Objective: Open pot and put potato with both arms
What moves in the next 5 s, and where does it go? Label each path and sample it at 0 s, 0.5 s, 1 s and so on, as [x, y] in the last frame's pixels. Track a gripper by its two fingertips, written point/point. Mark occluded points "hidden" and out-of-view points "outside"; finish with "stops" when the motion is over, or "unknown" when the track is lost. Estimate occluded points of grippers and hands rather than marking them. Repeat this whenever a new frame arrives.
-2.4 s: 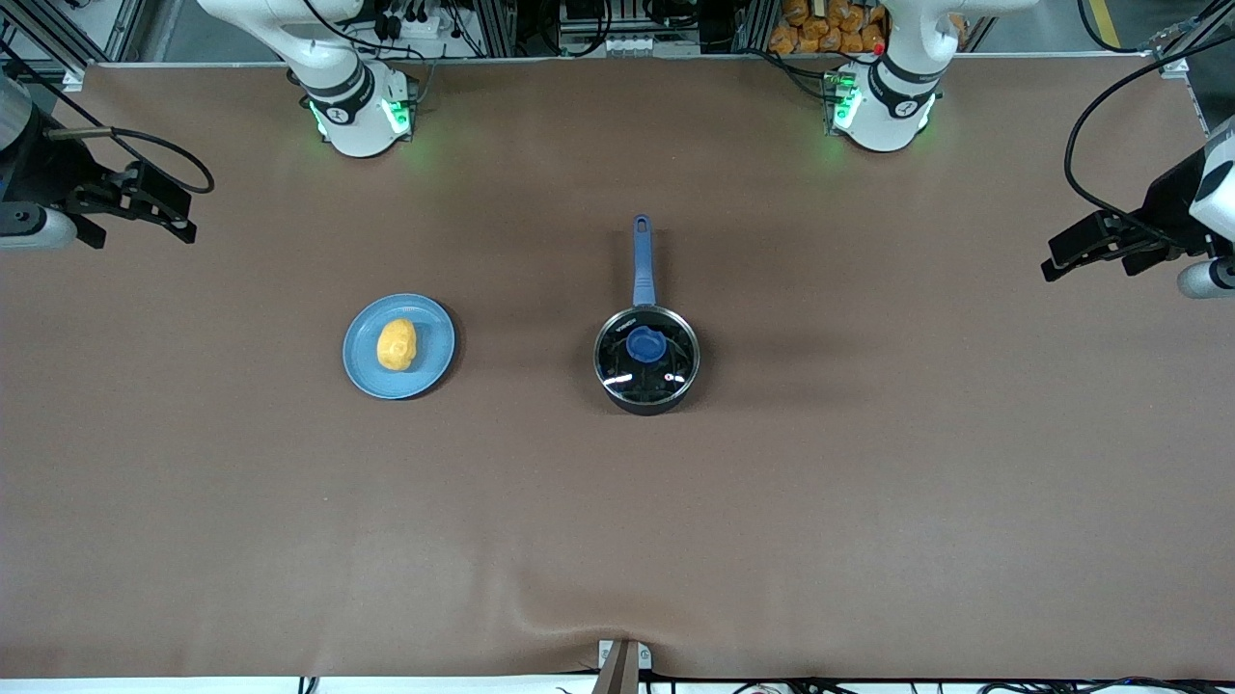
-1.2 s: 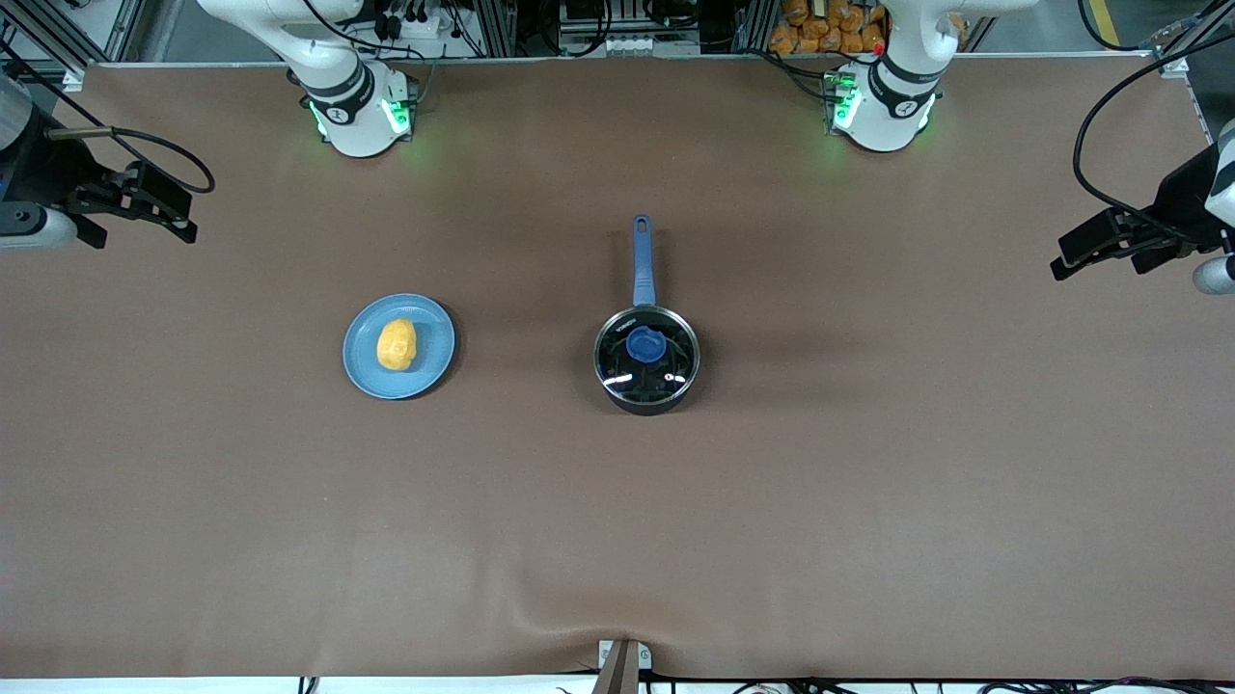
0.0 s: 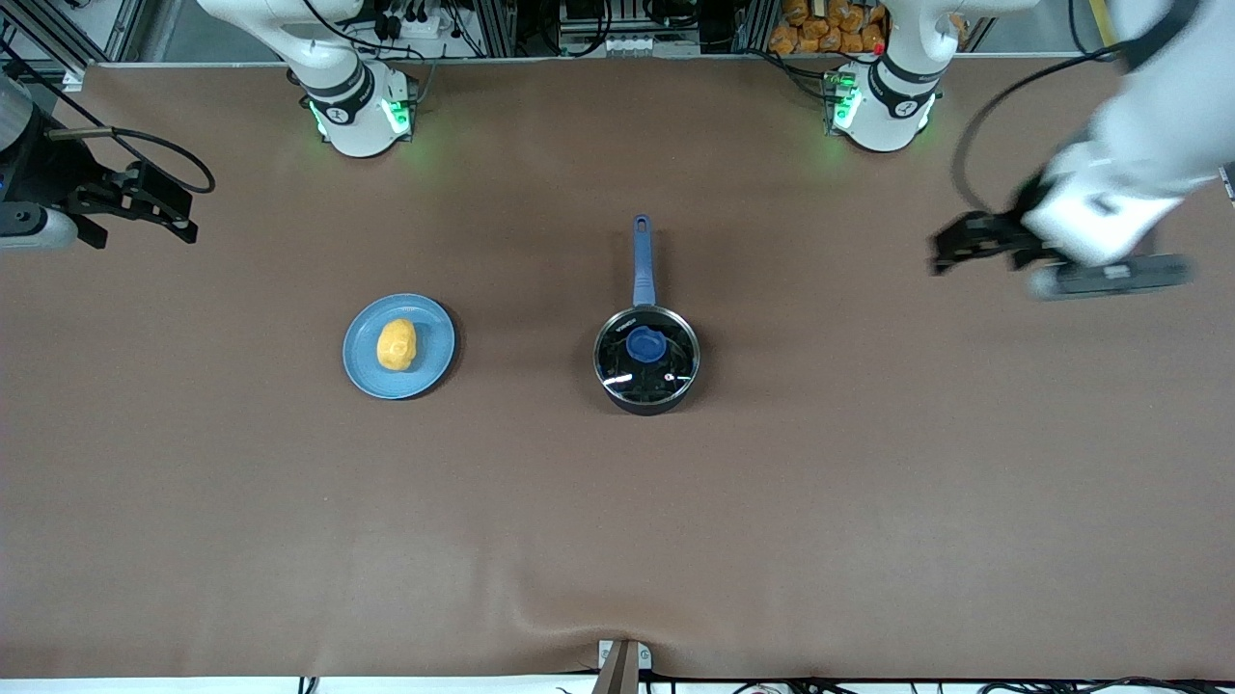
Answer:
glass lid with blue knob: [646, 355] [646, 355] [646, 355] [646, 355] [646, 355] [646, 355] [646, 359] [701, 362] [788, 364] [860, 367] [880, 370]
robot's left gripper: [941, 270]/[1014, 265] [752, 300]/[816, 288] [654, 344]/[710, 329] [624, 349]/[678, 336] [617, 346]/[670, 337] [618, 347]/[670, 338] [626, 350]/[663, 344] [648, 358]/[687, 349] [747, 369]/[788, 358] [868, 354]/[910, 347] [874, 362]/[912, 357]
robot's right gripper: [110, 241]/[193, 236] [111, 242]/[194, 236] [111, 242]/[194, 237] [111, 242]/[194, 237] [112, 242]/[194, 237] [112, 242]/[195, 236] [113, 242]/[195, 237] [112, 242]/[195, 237] [172, 290]/[244, 284] [240, 322]/[304, 318] [307, 340]/[360, 338]

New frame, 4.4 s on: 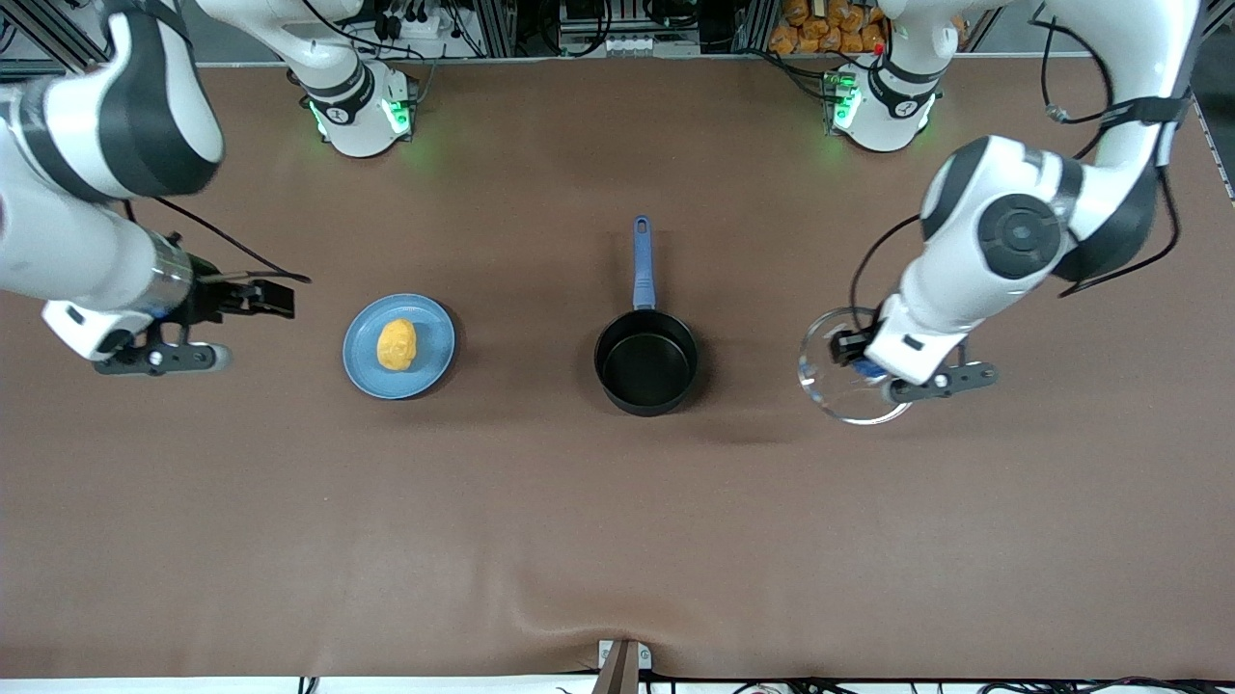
glass lid with blue knob: [855, 366] [875, 369] [892, 373] [890, 376] stops
yellow potato: [396, 345] [396, 345] [396, 345] [396, 345] [396, 345] [392, 345] [415, 351] [499, 367] [590, 375] [646, 368] [654, 360]
robot's left gripper: [846, 360]/[888, 351] [878, 360]/[917, 354] [882, 364]/[919, 361] [879, 368]/[914, 367] [875, 370]/[920, 369] [886, 374]/[939, 372] [934, 347]/[1000, 341] [995, 309]/[1068, 302] [1019, 295]/[1096, 288] [1028, 292]/[1105, 284] [1034, 281]/[1112, 274]
robot's right gripper: [226, 316]/[291, 312] [295, 336]/[349, 334] [339, 352]/[389, 350] [359, 358]/[406, 356] [371, 355]/[418, 357] [375, 350]/[406, 353] [367, 359]/[401, 361] [454, 374]/[492, 374] [578, 386]/[616, 385] [633, 370]/[668, 368] [638, 359]/[672, 356]

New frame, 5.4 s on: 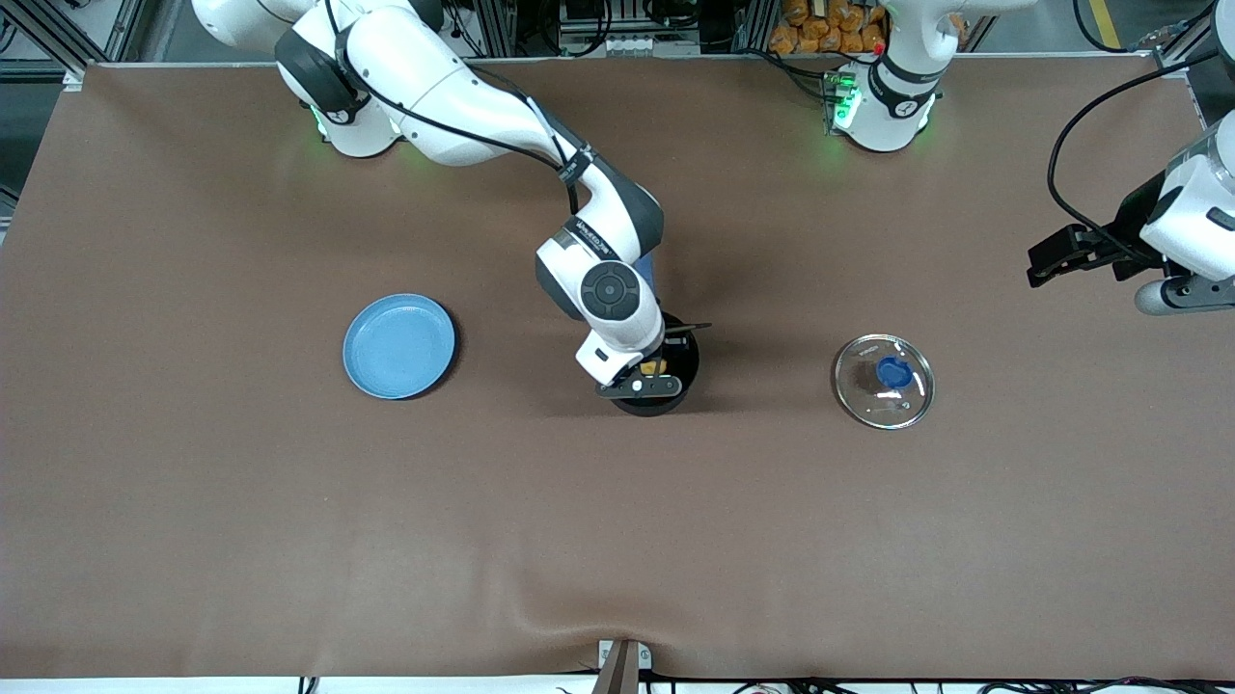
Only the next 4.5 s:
robot's left gripper: [1034, 281]/[1112, 274] [1031, 281]/[1108, 274] [1025, 280]/[1101, 275] [1024, 281]/[1100, 275] [1028, 269]/[1105, 264] [1044, 257]/[1122, 252] [1054, 257]/[1131, 252] [1066, 260]/[1141, 253] [1078, 261]/[1152, 253] [1093, 265]/[1166, 255]
robot's right gripper: [634, 359]/[667, 357] [633, 364]/[668, 362] [626, 367]/[676, 365] [612, 353]/[670, 353] [509, 382]/[573, 391] [359, 351]/[421, 371] [227, 334]/[299, 349] [147, 268]/[231, 276] [104, 222]/[190, 225] [86, 216]/[172, 217]

